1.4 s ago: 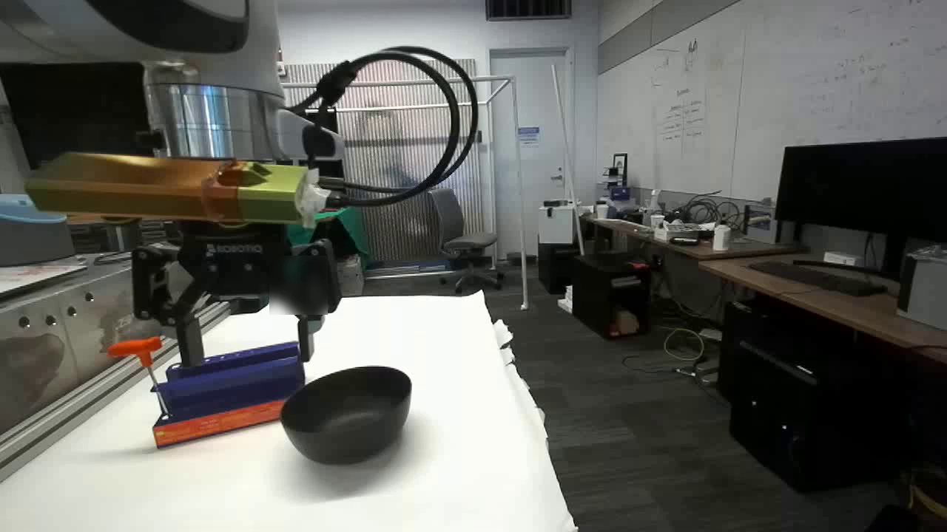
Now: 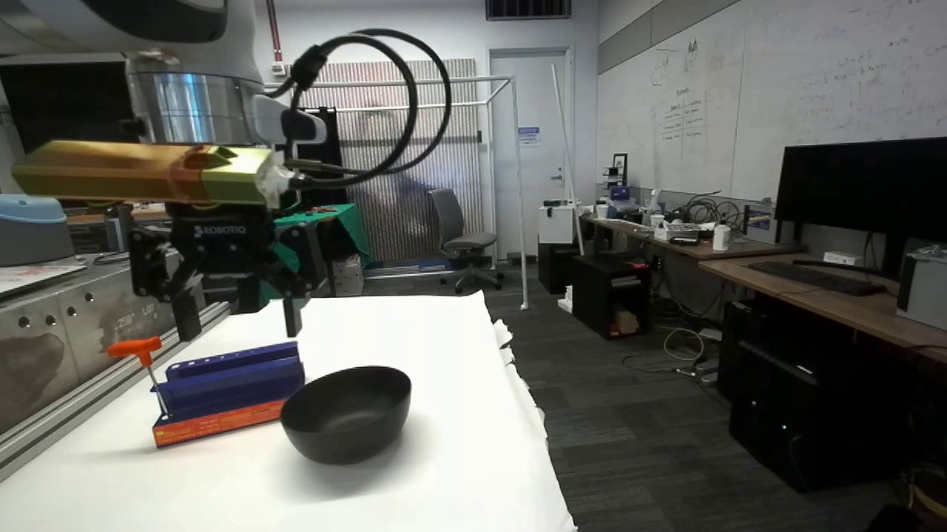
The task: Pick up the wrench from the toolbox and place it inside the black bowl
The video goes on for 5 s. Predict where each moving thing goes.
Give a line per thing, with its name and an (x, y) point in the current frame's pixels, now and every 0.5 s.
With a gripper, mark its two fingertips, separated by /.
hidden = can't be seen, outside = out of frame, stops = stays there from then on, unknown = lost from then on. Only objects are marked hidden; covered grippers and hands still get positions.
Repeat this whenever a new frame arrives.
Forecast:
orange T-handle hex wrench: (144, 366) (144, 366) (144, 366) (144, 366) (144, 366) (144, 366) (144, 366) (144, 353) (151, 301) (229, 321) (307, 341)
gripper: (293, 337)/(196, 341) (231, 256)/(161, 257) (229, 286)/(186, 288) (190, 312)/(163, 310) (161, 321)/(144, 318) (137, 345)/(127, 340) (149, 365)/(143, 360) (157, 361)/(155, 359) (154, 287)/(152, 286) (260, 258)/(257, 260) (347, 324)/(343, 327)

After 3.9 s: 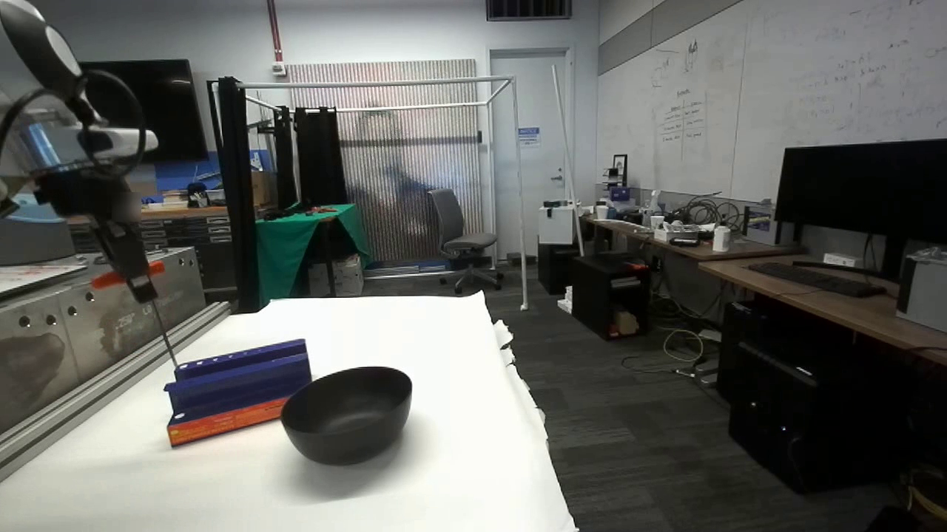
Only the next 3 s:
orange T-handle hex wrench: (141, 299) (219, 318) (297, 338) (339, 362) (307, 395) stops
gripper: (152, 300)/(150, 299) (245, 253)/(242, 254) (338, 315)/(335, 317) (363, 367)/(356, 370) (363, 368)/(338, 375) (348, 331)/(309, 333) (317, 280)/(266, 278)

